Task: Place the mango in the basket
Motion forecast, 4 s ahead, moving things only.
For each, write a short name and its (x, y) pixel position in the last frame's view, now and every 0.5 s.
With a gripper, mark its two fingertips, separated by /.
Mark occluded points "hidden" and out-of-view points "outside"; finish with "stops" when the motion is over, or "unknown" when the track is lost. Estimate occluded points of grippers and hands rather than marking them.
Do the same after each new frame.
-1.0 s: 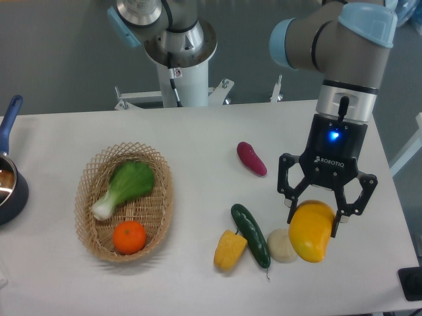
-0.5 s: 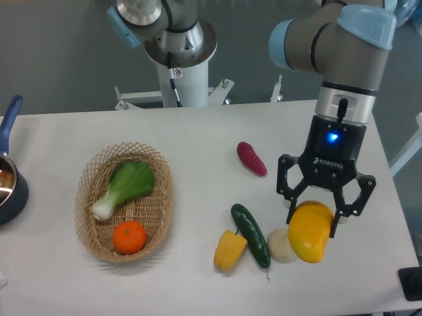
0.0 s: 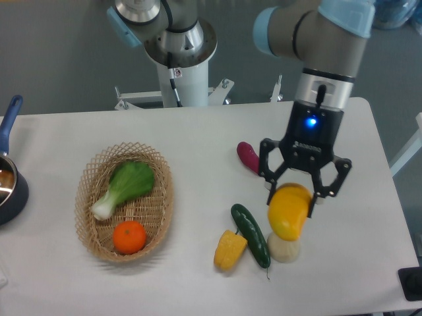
yellow mango: (289, 211) (232, 203) (164, 206) (136, 205) (127, 205) (126, 207) (138, 208) stops
gripper: (306, 215)/(286, 210) (251, 206)/(235, 199) (180, 210)/(169, 201) (146, 206)/(136, 197) (145, 208)/(135, 197) (149, 211)/(136, 198) (155, 215)/(131, 190) (175, 225)/(147, 200) (282, 220)/(236, 203)

